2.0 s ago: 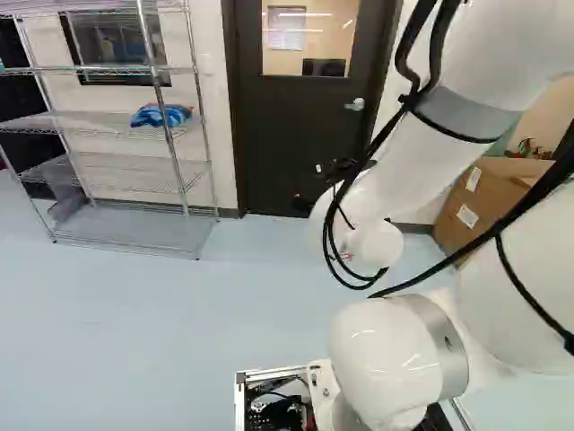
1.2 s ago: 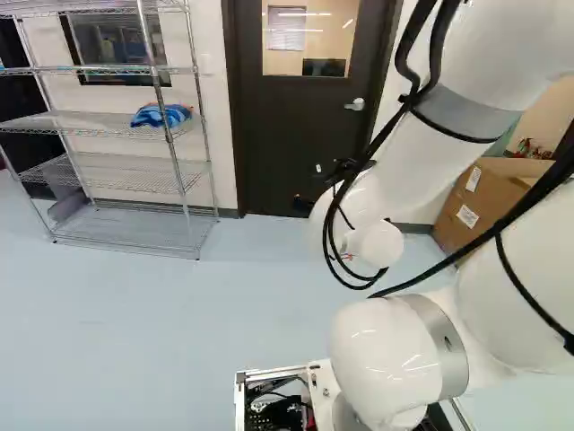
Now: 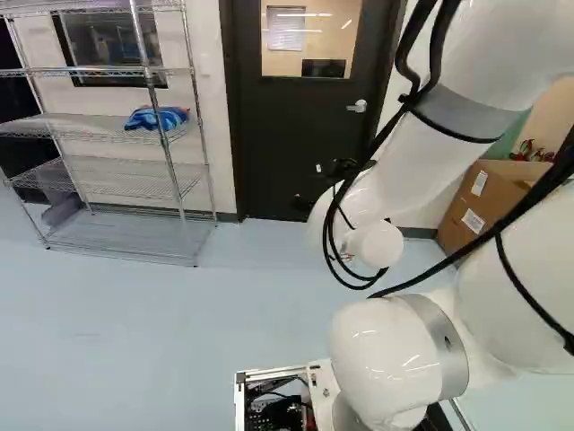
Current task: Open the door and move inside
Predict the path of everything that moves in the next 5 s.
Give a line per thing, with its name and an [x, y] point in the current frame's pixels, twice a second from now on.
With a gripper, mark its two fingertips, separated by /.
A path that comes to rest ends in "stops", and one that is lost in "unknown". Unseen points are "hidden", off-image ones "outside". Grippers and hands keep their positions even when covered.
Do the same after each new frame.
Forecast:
dark door with window: [300, 97] [302, 100] [306, 102] [302, 106] [281, 110] [256, 114] [237, 121] [224, 128] [223, 132] [226, 136] [222, 138]

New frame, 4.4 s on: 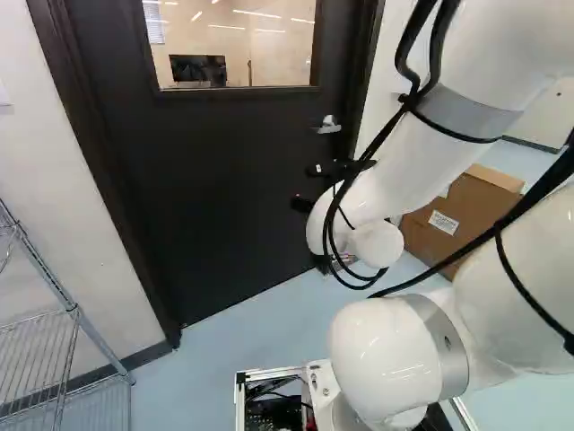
dark door with window: [227, 136] [223, 138] [219, 140] stops
robot's right gripper: [297, 195]/[336, 193] [297, 195]/[336, 193] [297, 195]/[336, 193] [297, 193]/[336, 192] [304, 182]/[342, 182] [309, 169]/[347, 168] [312, 156]/[350, 154] [311, 142]/[348, 135] [308, 131]/[342, 118] [307, 124]/[339, 106] [304, 119]/[334, 101]

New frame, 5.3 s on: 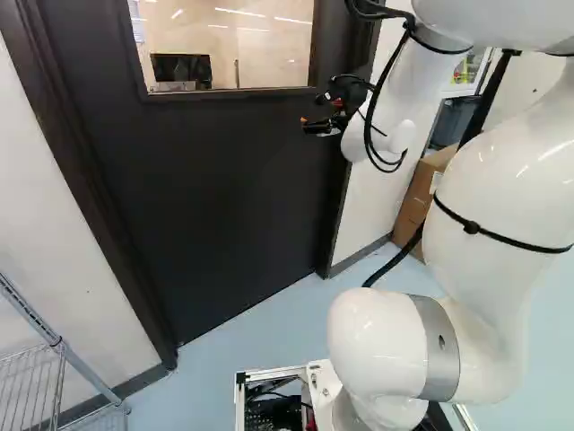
robot's right gripper: [301, 119]/[330, 100] [300, 118]/[329, 100] [299, 127]/[327, 109] [298, 136]/[326, 120] [297, 145]/[324, 130] [296, 155]/[322, 139] [296, 164]/[322, 150] [295, 172]/[321, 159] [297, 171]/[323, 157] [302, 163]/[329, 148] [304, 154]/[331, 139]

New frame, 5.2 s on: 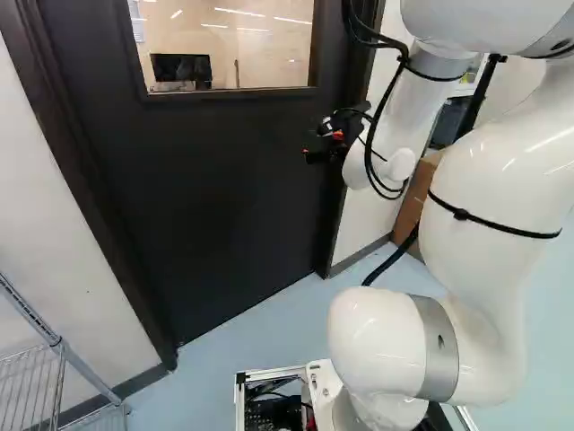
robot's right gripper: [304, 151]/[332, 135] [304, 140]/[332, 124] [299, 137]/[327, 121] [295, 136]/[322, 120] [295, 137]/[322, 121] [295, 146]/[321, 130] [294, 154]/[320, 139] [296, 162]/[321, 148] [292, 167]/[316, 154] [285, 164]/[307, 150] [278, 161]/[299, 147]

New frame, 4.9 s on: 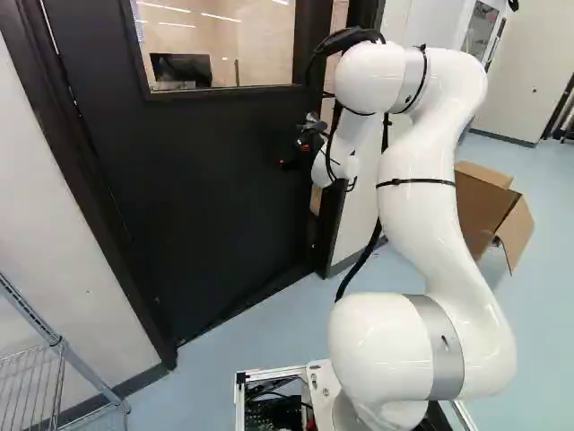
dark door with window: [206, 138] [202, 137] [198, 136] [194, 135] stops
robot's right gripper: [279, 161]/[301, 147] [273, 158]/[293, 144] [268, 155]/[287, 140] [261, 152]/[280, 137] [259, 152]/[278, 137] [261, 155]/[280, 140] [262, 158]/[282, 144] [263, 162]/[284, 147] [266, 164]/[288, 150] [270, 165]/[296, 153] [276, 166]/[304, 156]

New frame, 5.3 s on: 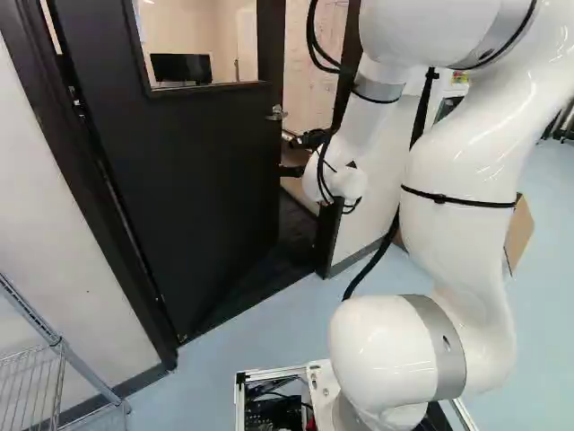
dark door with window: [191, 134] [191, 134] [191, 134] [191, 134] [191, 134] [190, 135] [187, 142] [192, 149] [196, 153] [201, 156] [202, 157]
robot's right gripper: [280, 165]/[309, 157] [284, 166]/[316, 160] [294, 169]/[328, 166] [303, 172]/[339, 173] stops

